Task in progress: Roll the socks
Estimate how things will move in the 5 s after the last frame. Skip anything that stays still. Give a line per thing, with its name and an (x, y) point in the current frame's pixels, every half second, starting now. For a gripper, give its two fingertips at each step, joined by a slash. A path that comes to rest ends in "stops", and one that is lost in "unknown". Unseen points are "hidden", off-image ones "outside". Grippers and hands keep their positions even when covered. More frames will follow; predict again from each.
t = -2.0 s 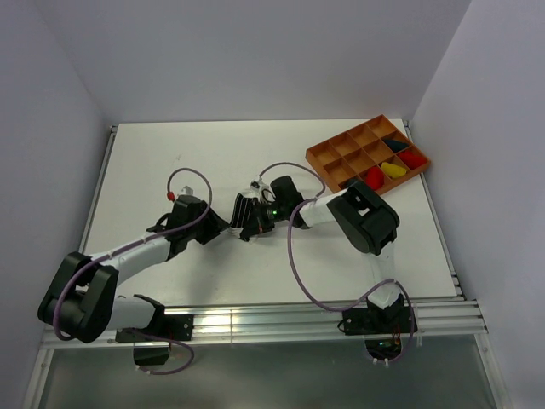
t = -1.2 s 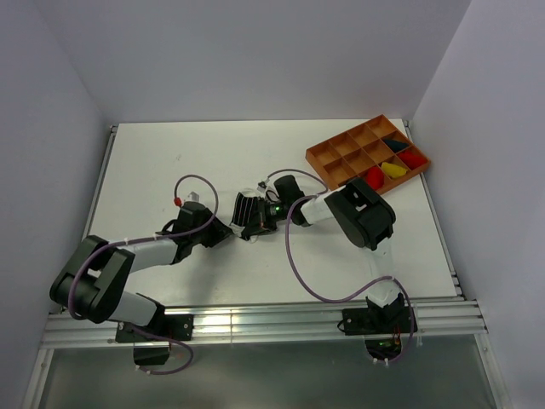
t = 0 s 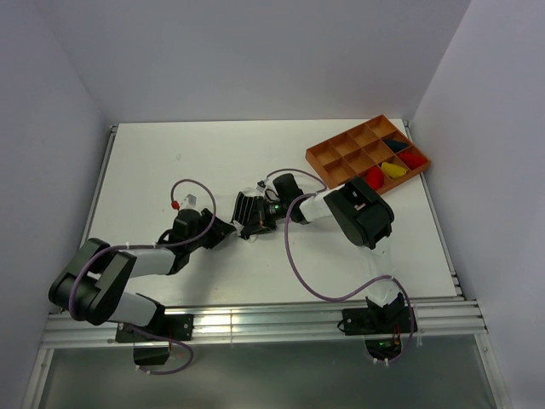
robot's left gripper: (228, 233)/(234, 227) (230, 229)/(234, 226) (232, 226)/(235, 224) (234, 222)/(234, 222) (233, 221)/(234, 220) (234, 219)/(235, 219) (234, 219)/(235, 219) (234, 219)/(235, 219) (225, 221)/(232, 217) (216, 229)/(226, 223) (218, 238)/(226, 231)
robot's right gripper: (243, 233)/(243, 233) (243, 233)/(243, 233) (243, 233)/(243, 233) (245, 224)/(251, 224) (241, 224)/(245, 222) (238, 230)/(244, 224) (241, 232)/(246, 226) (242, 232)/(247, 226) (245, 230)/(245, 230) (238, 238)/(238, 238) (238, 236)/(238, 236)

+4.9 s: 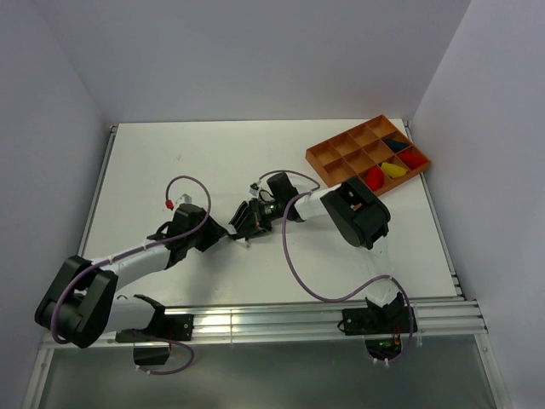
robot's left gripper: (218, 238)/(226, 231) (222, 234)/(229, 227) (224, 230)/(232, 222) (229, 223)/(235, 218) (233, 221)/(234, 221) (232, 223)/(233, 223) (233, 223)/(234, 223) (233, 223)/(234, 223) (225, 228)/(234, 223) (223, 230)/(234, 223) (229, 229)/(236, 224)

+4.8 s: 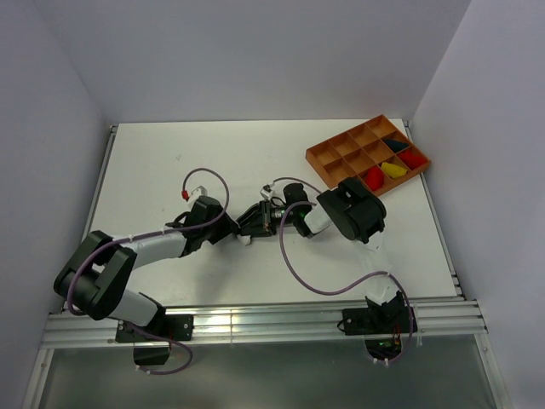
robot's left gripper: (227, 232)/(236, 225) (234, 225)/(236, 224) (234, 227)/(236, 226) (235, 228)/(237, 227) (235, 227)/(237, 226) (230, 226)/(238, 221) (226, 228)/(240, 220) (228, 230)/(240, 222) (236, 228)/(238, 227) stops
robot's right gripper: (242, 234)/(242, 234) (245, 234)/(245, 234) (246, 228)/(254, 226) (242, 240)/(249, 236) (240, 238)/(248, 233) (244, 234)/(244, 234) (245, 236)/(245, 236) (248, 236)/(248, 236) (249, 235)/(249, 236) (247, 231)/(255, 228) (245, 238)/(252, 233)

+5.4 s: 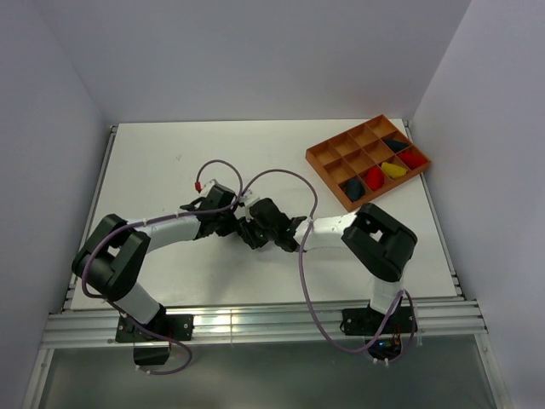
robot's left gripper: (238, 227)/(240, 226) (228, 228)/(242, 219) (229, 227)/(242, 218) (238, 229)/(245, 224) (245, 226)/(247, 225) (246, 228)/(247, 227) (245, 228)/(247, 227) (240, 227)/(242, 226) (233, 225)/(247, 217) (238, 228)/(249, 221) (240, 231)/(246, 227)
robot's right gripper: (245, 239)/(249, 236) (249, 236)/(249, 236) (252, 238)/(252, 238) (253, 238)/(253, 238) (256, 234)/(260, 236) (252, 233)/(259, 230) (254, 241)/(261, 238) (251, 239)/(254, 238) stops

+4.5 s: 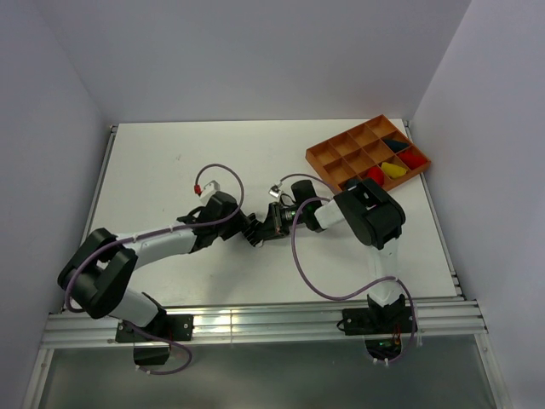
robot's right gripper: (255, 239)/(255, 239) (255, 239)/(255, 239) (258, 234)/(262, 234) (255, 236)/(261, 233) (253, 241)/(260, 237) (255, 240)/(255, 240) (253, 241)/(253, 241) (252, 240)/(252, 240) (258, 234)/(262, 234) (248, 234)/(256, 227) (245, 242)/(253, 233)

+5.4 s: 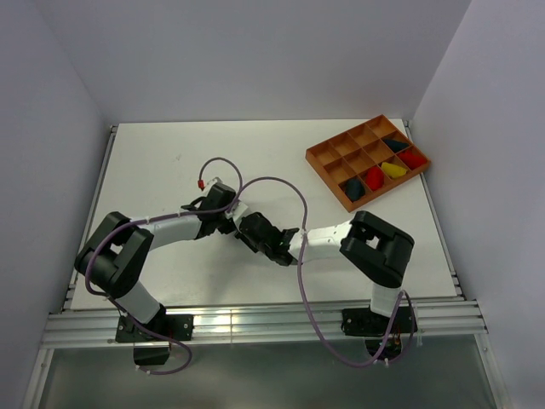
robot's left gripper: (241, 226)/(244, 224) (233, 229)/(246, 223) (230, 231)/(242, 224) (236, 233)/(246, 227) (244, 227)/(244, 227) (243, 228)/(243, 228) (243, 229)/(244, 228) (235, 232)/(245, 226) (230, 236)/(242, 228) (237, 231)/(245, 226) (243, 227)/(245, 225)
robot's right gripper: (250, 233)/(250, 233) (252, 233)/(252, 233) (251, 238)/(251, 238) (253, 235)/(253, 235) (256, 232)/(258, 232) (246, 236)/(254, 229) (249, 242)/(255, 237) (252, 236)/(252, 236) (253, 237)/(253, 237) (252, 238)/(252, 238) (258, 234)/(264, 233)

